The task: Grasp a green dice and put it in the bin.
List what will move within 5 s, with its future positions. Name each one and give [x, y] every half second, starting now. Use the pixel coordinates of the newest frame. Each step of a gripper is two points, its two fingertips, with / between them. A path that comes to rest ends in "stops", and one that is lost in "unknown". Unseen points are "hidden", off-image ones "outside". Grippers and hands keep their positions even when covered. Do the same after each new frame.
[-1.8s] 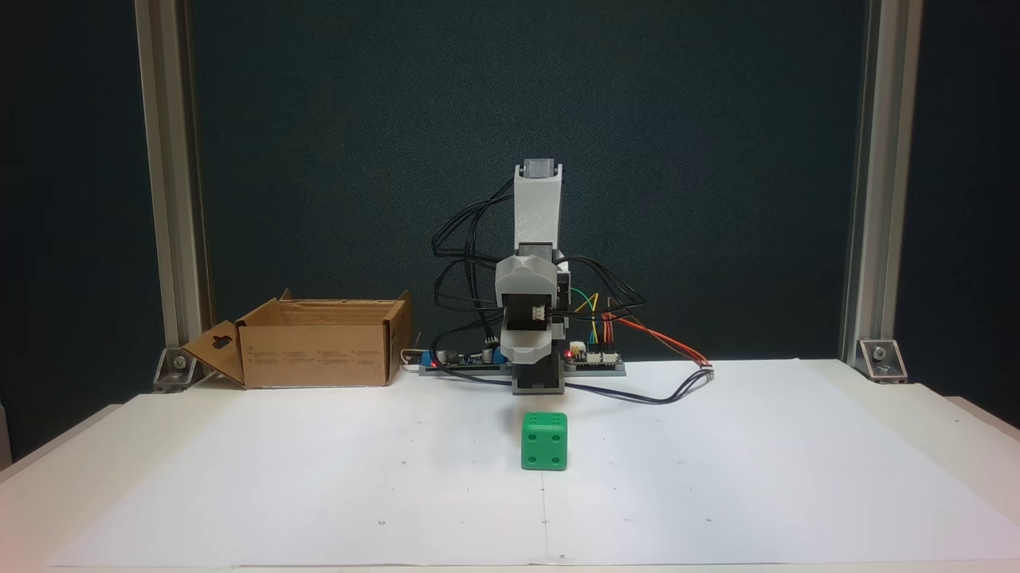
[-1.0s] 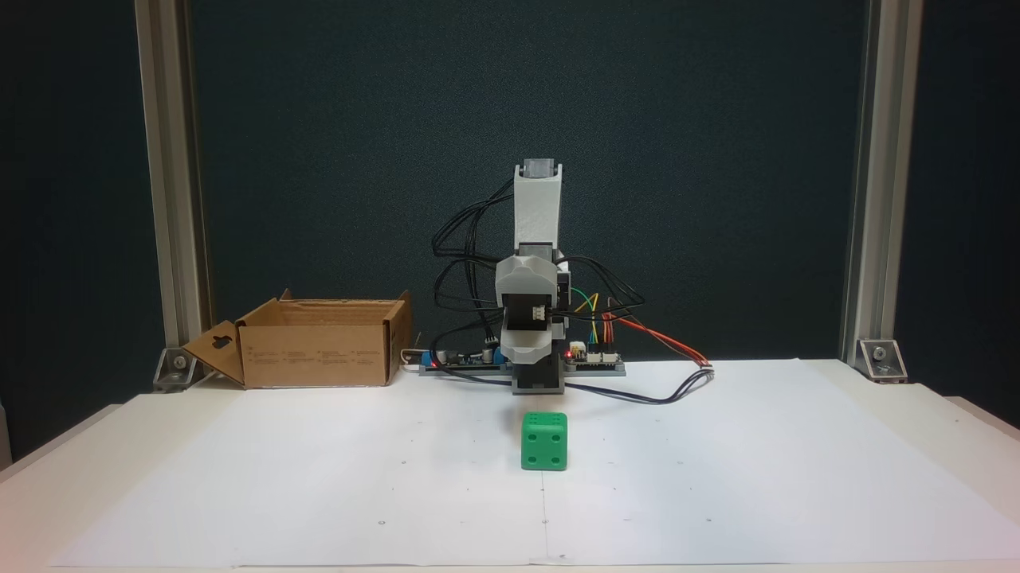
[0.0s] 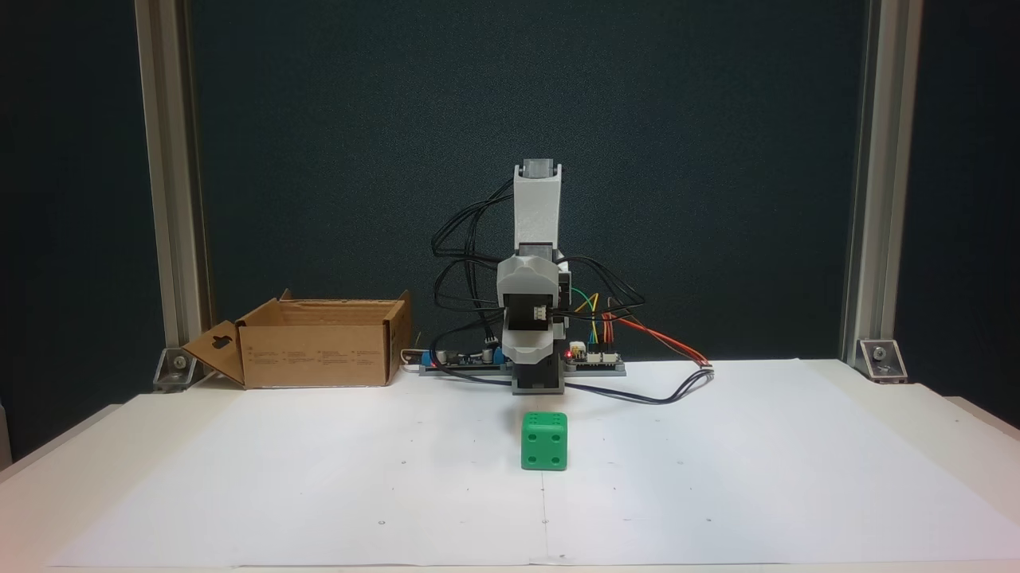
gripper: [530, 275]/[533, 341] [545, 258]/[546, 325] [543, 272]/[549, 313] [541, 284]/[546, 297] [541, 344]/[548, 337] [537, 377]/[545, 366] [537, 405]/[545, 389] [537, 436]/[545, 414] [538, 458]/[545, 434] [538, 479]/[545, 452] [538, 487]/[546, 459]

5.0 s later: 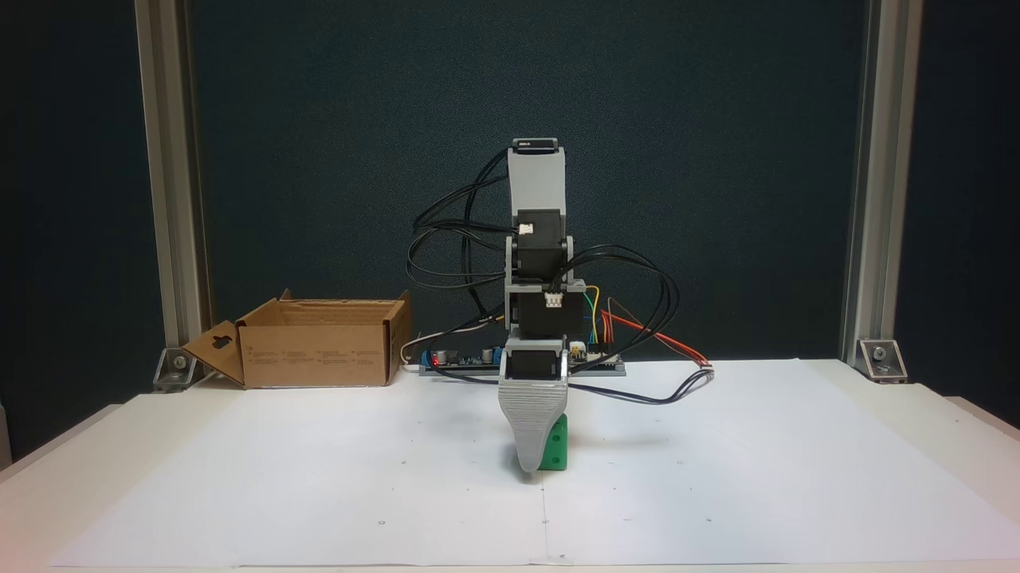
green dice: [545, 441] [545, 440] [544, 395] [478, 295] [387, 267] [322, 296] [324, 310] hidden hidden hidden hidden
gripper: [538, 487]/[546, 459] [542, 486]/[547, 463] [544, 479]/[547, 465] [493, 281]/[505, 287] [306, 262]/[334, 269] [295, 308]/[321, 310] [302, 327]/[326, 329] [267, 291]/[312, 301] [285, 166]/[336, 211] [545, 213]/[547, 266] [539, 214]/[543, 281]

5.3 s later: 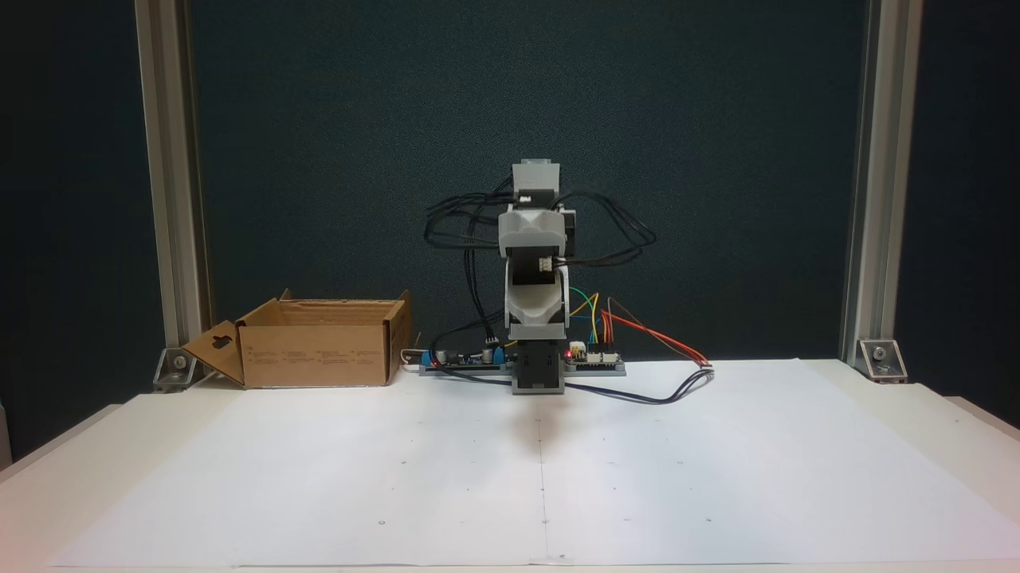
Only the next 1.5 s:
gripper: [537, 213]/[542, 286] [537, 243]/[542, 314] [537, 251]/[541, 320] [537, 256]/[541, 324]

